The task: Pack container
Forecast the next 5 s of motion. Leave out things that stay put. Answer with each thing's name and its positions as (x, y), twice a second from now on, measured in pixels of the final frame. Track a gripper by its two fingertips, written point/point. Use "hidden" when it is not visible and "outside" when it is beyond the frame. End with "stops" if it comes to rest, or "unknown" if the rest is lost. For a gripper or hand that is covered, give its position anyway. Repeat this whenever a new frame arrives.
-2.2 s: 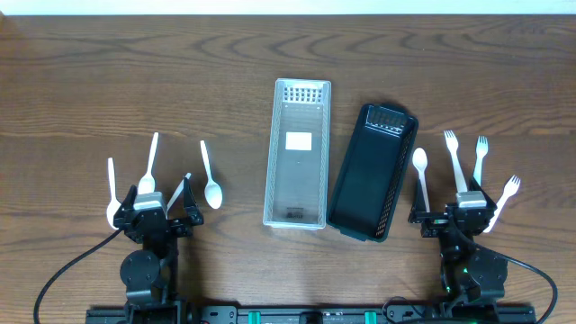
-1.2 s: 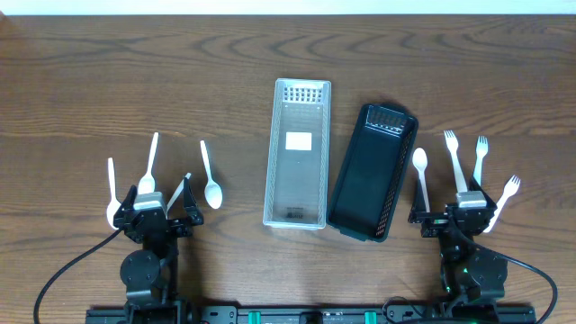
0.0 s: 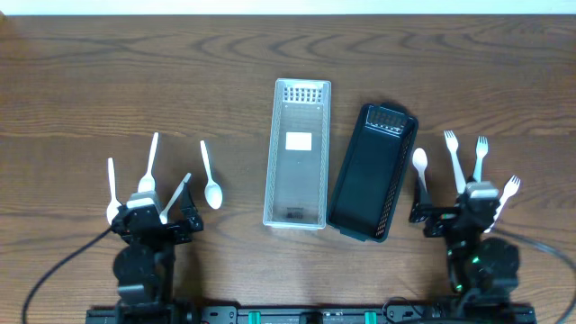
black plastic basket: (373, 172) (373, 172) (373, 172) (373, 172) (364, 167) (357, 164) stops
robot's left gripper: (137, 195)/(184, 186) (123, 185)/(175, 172) (142, 185)/(173, 178) (149, 184)/(167, 179) (148, 184)/(168, 179) (137, 187)/(179, 177) stops
robot's right gripper: (419, 177)/(469, 177) (420, 149)/(468, 150) (437, 159)/(442, 160) (412, 167)/(415, 168) (389, 145)/(393, 145) (398, 145)/(421, 145) (451, 119)/(500, 122) (439, 138)/(482, 138) (428, 147)/(468, 147) (433, 145)/(460, 145) (440, 145)/(452, 145)

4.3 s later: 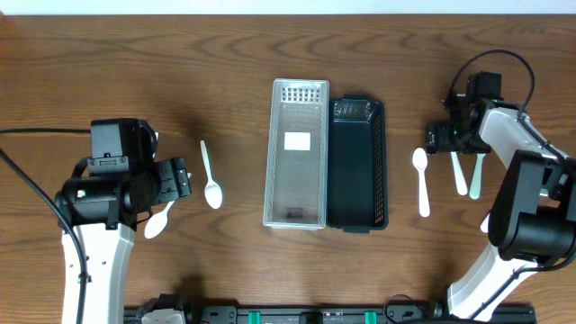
white plastic fork: (455, 162) (453, 162) (451, 163) (425, 156) (384, 145) (363, 161) (356, 166) stops
robot's right gripper: (429, 145)/(464, 146) (438, 145)/(455, 145) (442, 145)/(451, 145) (443, 123)/(452, 123) (383, 107)/(392, 109) (353, 144)/(363, 144) (371, 90)/(410, 92) (489, 114)/(531, 132) (470, 142)/(508, 158) (464, 146)/(500, 159) (469, 147)/(488, 155)

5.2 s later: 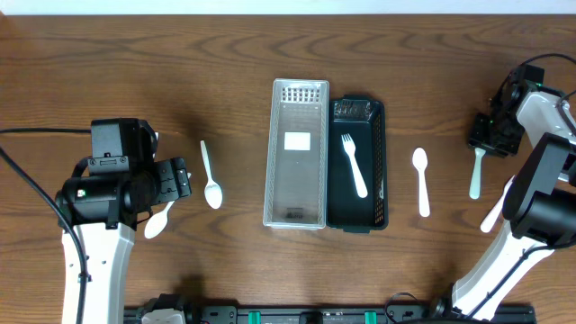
pale green plastic fork: (479, 167) (474, 167) (431, 125) (385, 148) (364, 170) (367, 174) stops
robot's right gripper: (473, 147)/(485, 152) (475, 148)/(482, 151) (431, 93)/(440, 94) (355, 126)/(363, 126) (343, 143)/(372, 141) (407, 102)/(449, 105) (422, 146)/(470, 142) (409, 172)/(451, 167) (403, 180)/(442, 176) (412, 180)/(433, 178) (420, 179)/(424, 179)

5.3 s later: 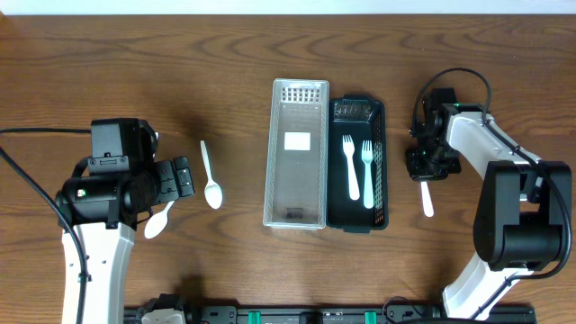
white plastic spoon: (423, 183) (411, 157) (380, 130) (349, 163) (337, 176) stops
white plastic fork: hidden hidden (500, 203) (500, 203) (500, 203) (500, 203) (500, 203) (500, 203) (500, 203) (493, 197) (450, 176)
robot's right gripper: (421, 179)/(424, 179) (419, 141)/(422, 141) (371, 126)/(374, 126) (343, 153)/(359, 152) (434, 92)/(469, 104) (538, 143)/(574, 174) (508, 175)/(540, 203) (497, 178)/(529, 203) (506, 181)/(520, 193) (508, 188)/(512, 191) (464, 111)/(470, 113)

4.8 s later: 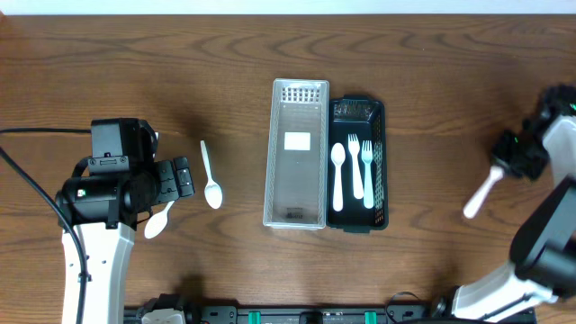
white plastic fork: (485, 189) (397, 156) (359, 168) (350, 174) stops
thin-handled white spoon: (210, 176) (210, 176) (210, 176) (210, 176) (210, 176) (210, 176) (210, 176) (210, 176) (210, 176) (231, 142) (285, 154)
robot's left gripper: (133, 188)/(183, 176) (133, 188)/(183, 176) (133, 188)/(183, 176) (133, 188)/(183, 176) (154, 174)/(200, 164) (186, 174)/(226, 168) (189, 178)/(228, 172) (202, 176)/(215, 174) (209, 176)/(210, 176) (226, 142)/(227, 142) (290, 148)/(291, 148)
robot's right gripper: (495, 158)/(500, 161) (387, 117)/(394, 118) (353, 140)/(370, 140) (367, 96)/(406, 97) (440, 120)/(487, 133) (430, 134)/(475, 147) stops

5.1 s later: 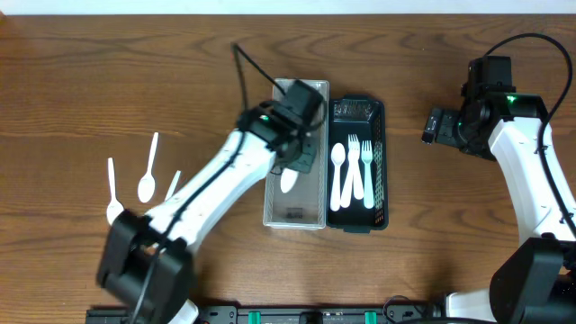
thin-handled white spoon: (297, 159) (297, 172) (297, 179) stops
thin-handled white spoon: (164, 207) (164, 207) (164, 207) (164, 207) (164, 207) (164, 207) (166, 207) (169, 207) (185, 185) (252, 135) (287, 169)
robot's left gripper: (295, 155)/(296, 155) (274, 157)/(302, 167) (132, 148)/(179, 143) (127, 181)/(169, 178) (146, 200)/(183, 198) (153, 202)/(186, 200) (165, 201)/(174, 200) (169, 201)/(171, 201) (175, 176)/(176, 176) (268, 123)/(270, 123) (297, 161)/(303, 162)

